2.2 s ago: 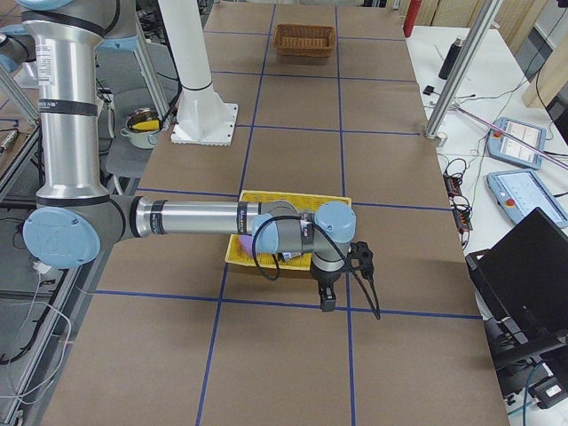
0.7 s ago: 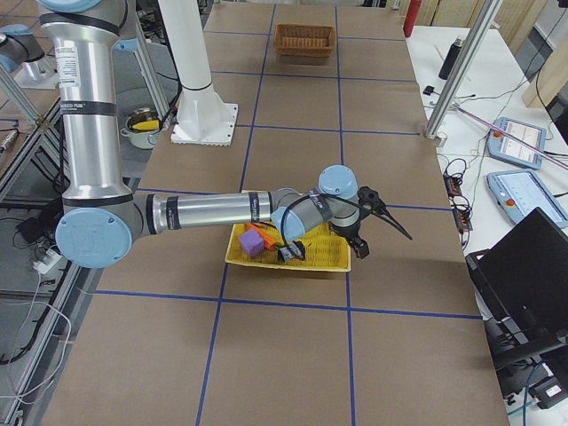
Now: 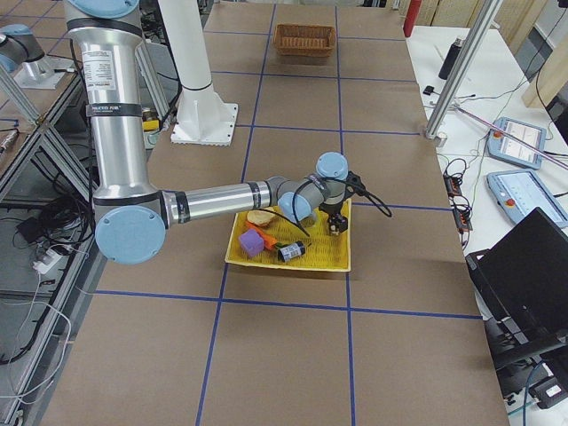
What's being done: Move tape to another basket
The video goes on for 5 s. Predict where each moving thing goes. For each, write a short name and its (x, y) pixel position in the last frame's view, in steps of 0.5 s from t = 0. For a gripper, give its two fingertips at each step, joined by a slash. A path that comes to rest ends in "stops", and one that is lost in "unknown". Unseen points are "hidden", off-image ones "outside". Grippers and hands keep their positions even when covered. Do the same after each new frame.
yellow tape roll: (305, 217) (305, 217) (307, 216) (312, 212) (318, 208) (329, 187) (339, 152) (337, 118) (331, 96) (325, 79) (322, 71)
robot's left gripper: outside outside outside outside outside outside outside outside/(341, 2) (348, 16)/(345, 18) (339, 31)/(333, 29) (330, 42)/(322, 36)
robot's right gripper: (322, 210)/(337, 230) (310, 217)/(323, 237) (305, 221)/(317, 238) (310, 225)/(313, 230) (319, 218)/(322, 223) (334, 198)/(337, 203) (342, 153)/(344, 157) (338, 124)/(339, 129) (331, 103)/(333, 107) (326, 85)/(327, 89) (318, 73)/(319, 77)

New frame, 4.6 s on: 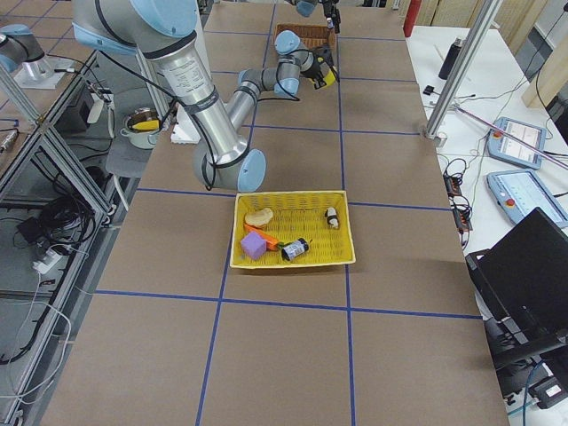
yellow tape roll: (323, 75) (321, 70) (319, 65) (317, 60) (317, 59) (317, 58) (318, 58) (317, 57) (317, 56) (319, 50) (316, 42)
robot's left gripper: (336, 35)/(330, 31) (328, 44)/(320, 37) (323, 48)/(314, 41) (321, 49)/(312, 42) (320, 51)/(311, 44) (319, 52)/(310, 45) (316, 53)/(311, 49) (316, 52)/(311, 48) (316, 53)/(311, 49) (318, 49)/(313, 46) (317, 35)/(314, 32)
robot's right gripper: (324, 81)/(325, 85) (317, 70)/(318, 75) (315, 66)/(316, 71) (316, 65)/(317, 70) (316, 64)/(317, 68) (316, 63)/(317, 67) (319, 57)/(322, 70) (317, 54)/(321, 73) (307, 58)/(312, 78) (324, 84)/(329, 103) (344, 128)/(351, 145)

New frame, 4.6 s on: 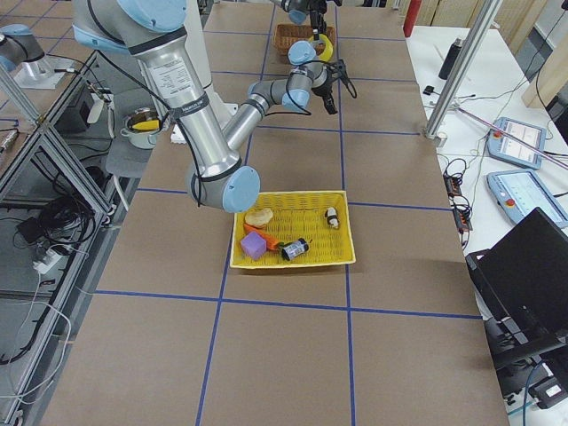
yellow tape roll: (319, 49) (314, 39) (309, 30) (308, 22) (309, 18) (313, 18) (317, 18) (316, 34) (316, 41) stops
robot's left gripper: (319, 46)/(315, 43) (315, 32)/(312, 29) (308, 25)/(306, 22) (303, 20)/(302, 17) (304, 15)/(305, 13) (302, 16)/(303, 14) (312, 15)/(313, 13) (313, 14)/(314, 11) (314, 14)/(315, 10) (321, 12)/(321, 8) (334, 2)/(328, 4)
robot's right gripper: (330, 94)/(335, 112) (347, 140)/(356, 157) (346, 186)/(359, 205) (337, 229)/(349, 253) (326, 254)/(334, 281) stops

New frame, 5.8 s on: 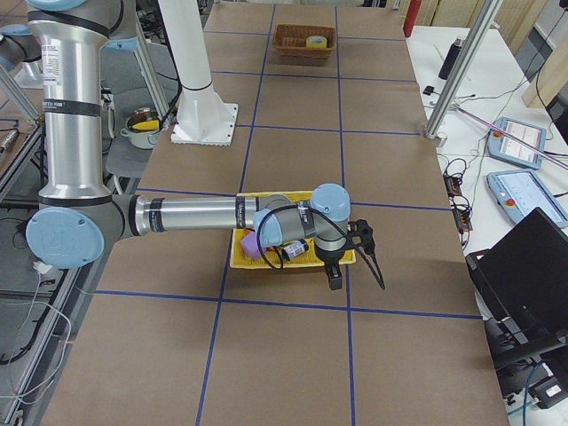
robot's left gripper: outside outside outside/(327, 6) (324, 0)/(321, 8) (322, 3)/(318, 9) outside/(317, 6) outside outside stops
robot's right gripper: (326, 257)/(333, 285) (326, 257)/(333, 286) (325, 258)/(333, 287) (325, 260)/(332, 288) (325, 260)/(332, 288) (325, 260)/(332, 288) (324, 260)/(331, 289) (327, 257)/(334, 285) (323, 256)/(329, 286) (315, 266)/(319, 296) (312, 270)/(316, 300)

